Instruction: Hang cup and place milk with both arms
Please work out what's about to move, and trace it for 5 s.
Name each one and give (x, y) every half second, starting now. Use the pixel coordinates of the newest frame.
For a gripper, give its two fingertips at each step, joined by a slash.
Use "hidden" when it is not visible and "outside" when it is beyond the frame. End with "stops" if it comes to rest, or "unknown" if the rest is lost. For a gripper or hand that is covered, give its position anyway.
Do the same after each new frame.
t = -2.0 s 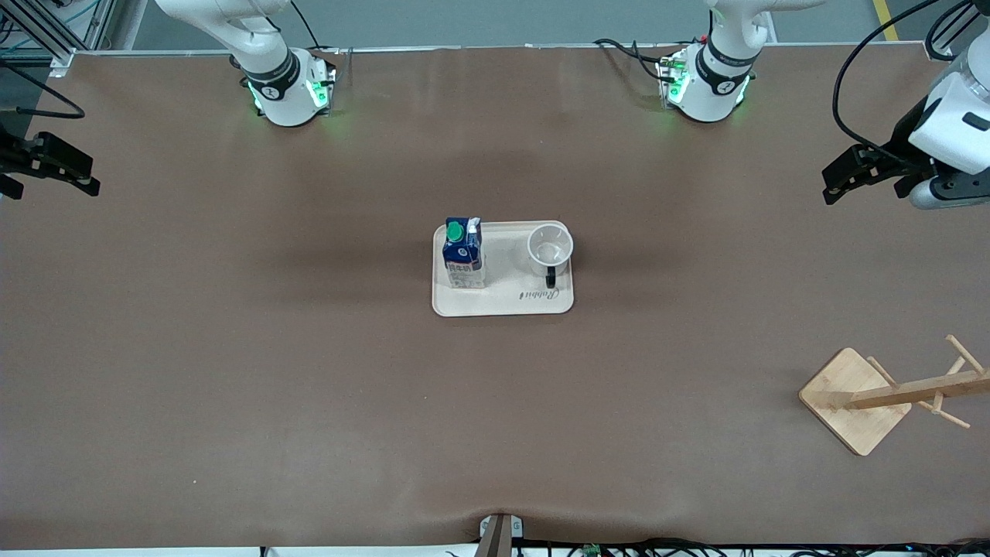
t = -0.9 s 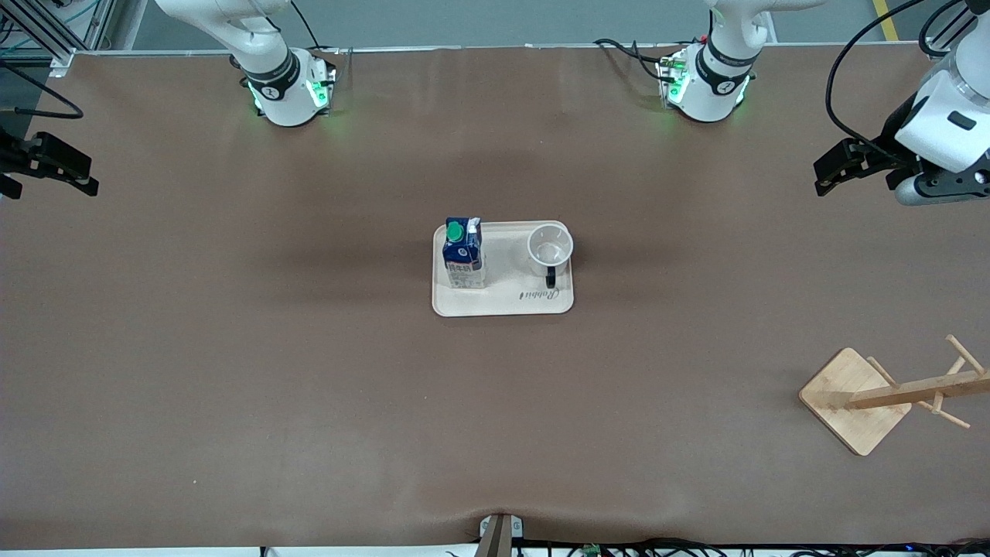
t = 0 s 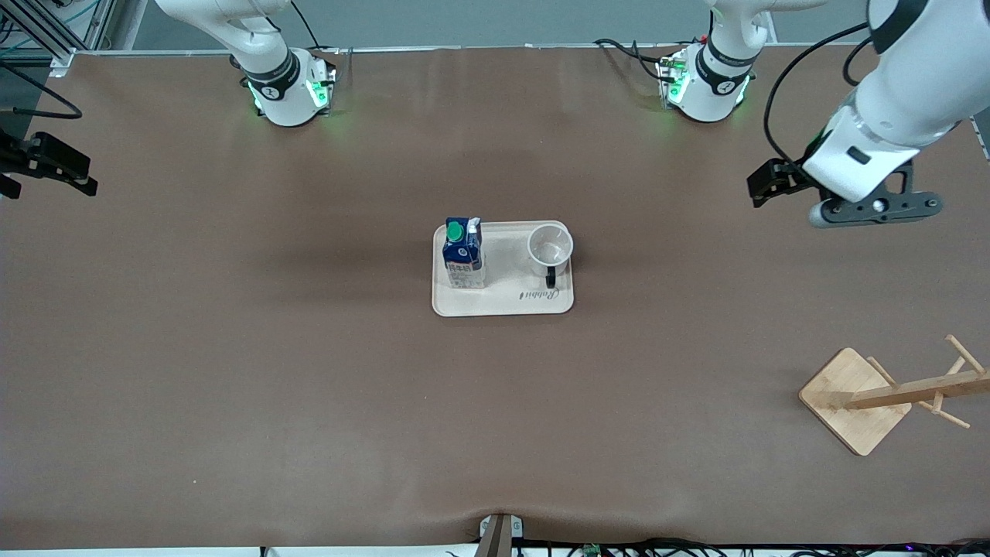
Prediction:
white smiley mug: (549, 251) (549, 251) (549, 251) (549, 251) (549, 251) (549, 251) (552, 252) (569, 265) (586, 277) (626, 289) (723, 297)
robot's left gripper: (757, 201)/(818, 197) (687, 226)/(743, 226) (619, 232)/(668, 231) (579, 240)/(624, 235) (556, 247)/(595, 243) (553, 252)/(582, 250) (558, 252)/(570, 252) (558, 258)/(561, 258) (572, 265)/(576, 265) (662, 290)/(665, 290) (761, 304)/(764, 303)
robot's right gripper: (21, 192)/(92, 189) (21, 192)/(92, 189) (20, 192)/(91, 189) (18, 192)/(89, 190) (13, 194)/(84, 193) (20, 214)/(90, 212) (41, 233)/(108, 231) (101, 243)/(162, 236) (185, 241)/(241, 233) (299, 254)/(353, 246) (385, 243)/(435, 241)

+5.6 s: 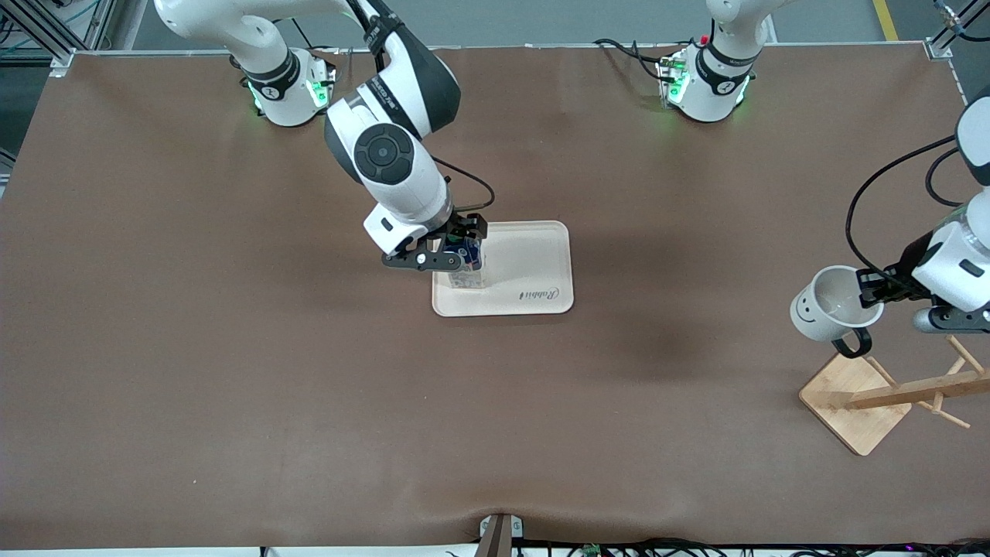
white smiley mug: (834, 306) (875, 296) (913, 288) (923, 297) (930, 306) (937, 319) (929, 363) (928, 368) (929, 356) stops
blue and white milk carton: (463, 254) (463, 254) (464, 254) (463, 258) (374, 264) (253, 271) (201, 272) (193, 267) (204, 260) (210, 258) (215, 257)
robot's left gripper: (864, 301)/(869, 301) (911, 290)/(915, 291) (951, 288)/(956, 289) (961, 300)/(966, 301) (965, 312)/(969, 314) (983, 312)/(988, 313) (970, 323)/(982, 327) (943, 318)/outside (918, 293)/(974, 296) (920, 267)/(979, 265) (927, 264)/(987, 261)
robot's right gripper: (427, 237)/(473, 239) (435, 236)/(481, 238) (447, 237)/(489, 239) (454, 238)/(478, 242) (357, 237)/(383, 243) (187, 261)/(210, 266) (143, 263)/(167, 267) (160, 251)/(182, 255) (170, 245)/(192, 249) (179, 243)/(200, 247) (164, 239)/(203, 247)

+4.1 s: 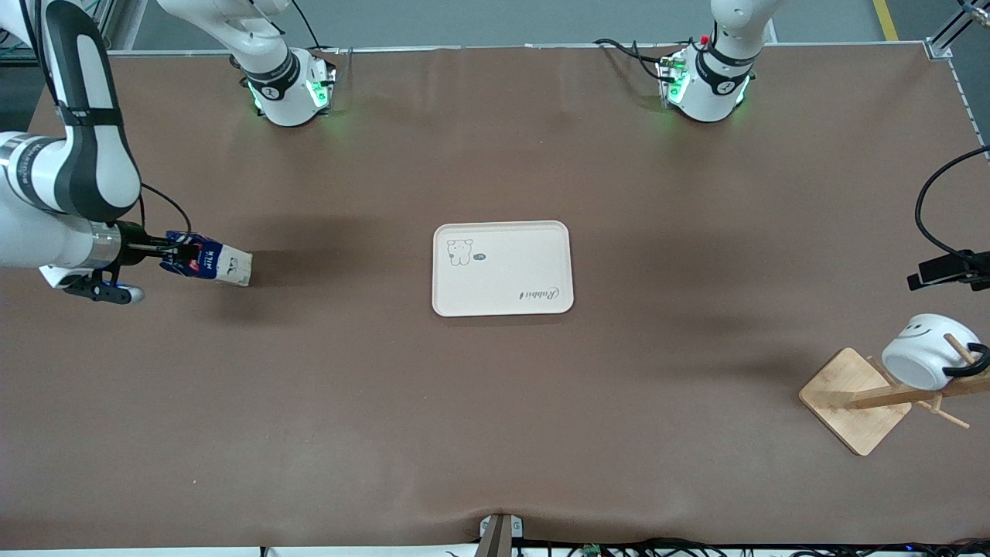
robot's left gripper: (913, 284)/(970, 284) (921, 266)/(980, 263) (929, 258)/outside (934, 245)/outside (902, 219)/(969, 215) (899, 191)/(961, 187) (894, 191)/(955, 183) (870, 191)/(932, 185) (852, 188)/(917, 184) stops
robot's right gripper: (173, 246)/(194, 250) (178, 242)/(201, 246) (163, 239)/(203, 246) (162, 239)/(202, 247) (115, 244)/(160, 251) (63, 285)/(118, 290) (54, 247)/(115, 251) (36, 225)/(98, 229) (47, 193)/(109, 198) (37, 193)/(102, 196) (34, 194)/(99, 199)

